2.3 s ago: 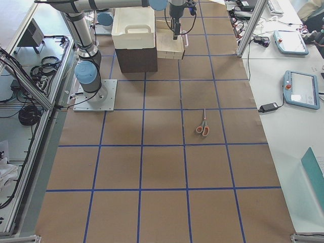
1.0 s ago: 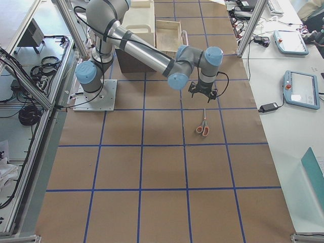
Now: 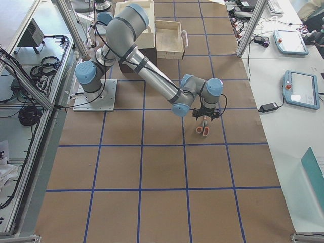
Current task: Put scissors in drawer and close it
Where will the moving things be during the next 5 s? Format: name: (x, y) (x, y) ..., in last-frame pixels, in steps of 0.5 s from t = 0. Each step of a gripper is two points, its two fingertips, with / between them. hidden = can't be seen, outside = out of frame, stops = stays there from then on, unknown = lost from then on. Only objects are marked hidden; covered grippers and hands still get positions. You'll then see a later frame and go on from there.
orange-handled scissors: (204, 125) (204, 125) (204, 125) (204, 125) (205, 125) (207, 110) (206, 88) (196, 54) (182, 34) (174, 30) (172, 32)
robot's right gripper: (197, 119)/(211, 121) (196, 123)/(209, 124) (197, 124)/(207, 125) (202, 125)/(203, 125) (202, 125)/(204, 125) (205, 120)/(206, 120) (205, 88)/(206, 88) (195, 53)/(197, 53) (181, 34)/(182, 34) (172, 30)/(174, 30) (171, 31)/(172, 32)

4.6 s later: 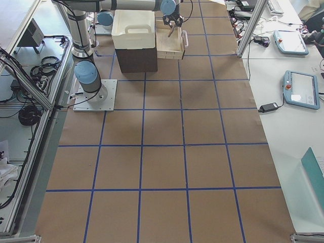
orange-handled scissors: (172, 29) (172, 32) (172, 36) (172, 37) (172, 37) (172, 37) (172, 37) (169, 38) (167, 40) stops
robot's right gripper: (172, 30)/(173, 30) (171, 32)/(172, 32) (170, 37)/(171, 37) (171, 39)/(172, 39) (171, 39)/(172, 39) (170, 38)/(171, 39) (170, 39)/(171, 39) (168, 38)/(172, 39) (166, 33)/(178, 33) (170, 22)/(183, 23) (170, 16)/(183, 21)

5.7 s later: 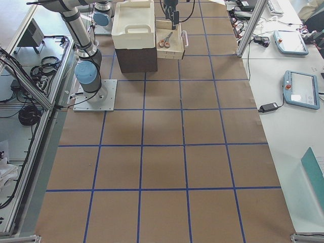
orange-handled scissors: (166, 41) (166, 41) (166, 41) (166, 41) (166, 41) (165, 41) (163, 41) (161, 41) (158, 41) hidden hidden
wooden drawer with white handle: (170, 39) (170, 39) (170, 39) (170, 39) (170, 39) (169, 39) (167, 39) (165, 39) (162, 39) (159, 39) (156, 39)
robot's left gripper: outside/(187, 3) (191, 11)/(193, 18) (193, 25)/(195, 32) (190, 31)/(193, 38) (186, 32)/(189, 40) (183, 31)/(186, 39) (181, 30)/(184, 38) (179, 29)/(182, 36) (177, 28)/(179, 35) (173, 28)/(175, 36) (170, 27)/(172, 35)
robot's right gripper: (168, 20)/(174, 29) (171, 19)/(177, 29) (171, 22)/(176, 32) (170, 29)/(175, 39) stops

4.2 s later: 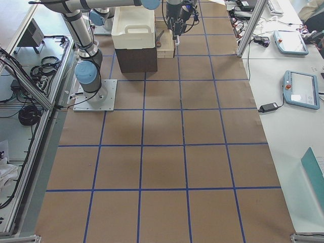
wooden drawer with white handle: (161, 39) (158, 39) (154, 39) (151, 39) (148, 39) (146, 39) stops
robot's left gripper: (175, 28)/(177, 36) (172, 28)/(174, 36) (169, 26)/(171, 35) (167, 27)/(168, 36) (164, 27)/(165, 36) (163, 26)/(164, 35) (162, 27)/(162, 36) (161, 27)/(162, 36) (170, 24)/(172, 32) (185, 9)/(188, 15) outside

